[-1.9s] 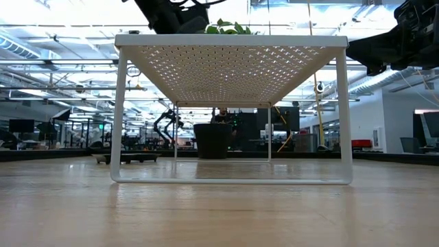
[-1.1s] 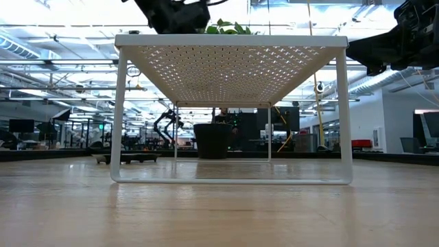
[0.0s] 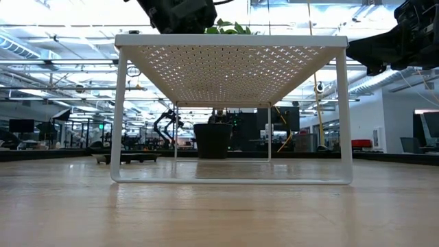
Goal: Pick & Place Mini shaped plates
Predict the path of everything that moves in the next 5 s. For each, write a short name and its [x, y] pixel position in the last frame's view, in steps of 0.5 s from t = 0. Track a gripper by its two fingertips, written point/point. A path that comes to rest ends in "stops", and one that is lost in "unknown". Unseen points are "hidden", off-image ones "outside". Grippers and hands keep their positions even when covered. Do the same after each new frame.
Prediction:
robot's left gripper: [211, 77]/[213, 73] [207, 83]/[211, 79] [211, 79]/[214, 74] [210, 60]/[212, 55] [200, 76]/[203, 75] [202, 76]/[205, 74] [201, 77]/[204, 74] [187, 60]/[191, 57] [196, 65]/[199, 60] [198, 68]/[201, 63] [200, 66]/[200, 65]

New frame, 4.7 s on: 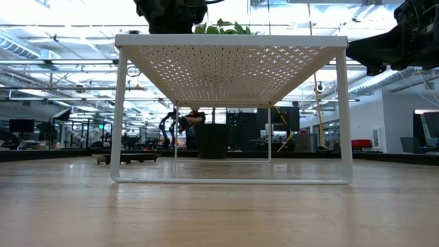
robot's left gripper: [198, 68]/[200, 64] [203, 59]/[203, 59] [204, 43]/[204, 43] [199, 44]/[199, 44] [207, 66]/[207, 66] [208, 76]/[209, 72] [207, 72]/[209, 58] [152, 73]/[156, 68] [131, 135]/[142, 133] [131, 147]/[141, 145] [129, 161]/[138, 160]

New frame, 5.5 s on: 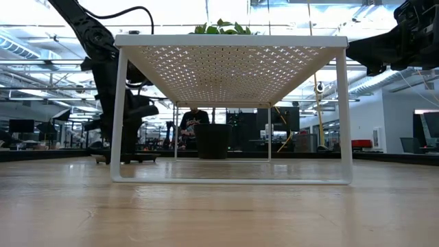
small dark footed plate: [140, 157] [139, 157] [138, 157] [146, 120] [154, 83] [181, 47] [198, 26] hidden hidden hidden hidden
robot's left gripper: [129, 157]/[135, 156] [127, 158]/[133, 157] [130, 157]/[131, 157] [136, 136]/[136, 136] [144, 78]/[144, 78] [175, 17]/[175, 17] [197, 24]/[197, 24] [210, 43]/[210, 43] [215, 48]/[215, 48] [215, 52]/[215, 52] [210, 55]/[209, 54]

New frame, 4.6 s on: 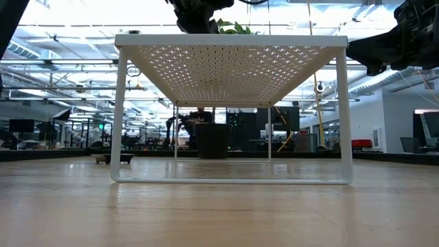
robot's left gripper: [213, 51]/[213, 51] [209, 51]/[209, 51] [200, 52]/[200, 52] [207, 43]/[207, 43] [213, 53]/[212, 53] [216, 57]/[212, 54] [173, 63]/[173, 59] [127, 127]/[133, 125] [105, 150]/[111, 150] [109, 156]/[116, 155] [117, 154]/[124, 152]

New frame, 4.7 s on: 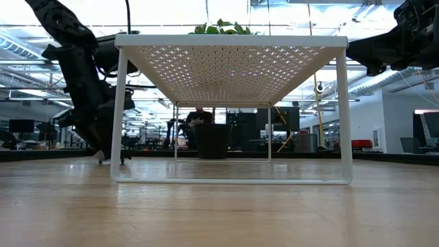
small dark footed plate: [112, 155] [114, 152] [115, 149] [120, 152] [121, 158] [121, 159] hidden [219, 29] hidden hidden hidden
robot's left gripper: [108, 156]/[115, 155] [117, 154]/[123, 152] [111, 164]/[116, 163] [115, 161]/[120, 160] [114, 161]/[120, 159] [118, 159]/[118, 159] [126, 100]/[126, 100] [199, 17]/[199, 16] [212, 26]/[212, 26] [195, 52]/[195, 52] [198, 59]/[199, 58]

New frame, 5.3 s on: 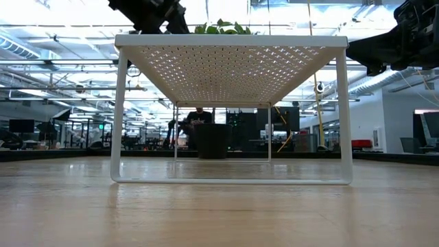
robot's left gripper: [199, 57]/[202, 53] [195, 12]/outside [222, 26]/[222, 26] [227, 54]/[227, 53] [222, 72]/[223, 71] [172, 24]/[172, 24] [13, 89]/[16, 89] outside outside outside [67, 76]/[68, 76]

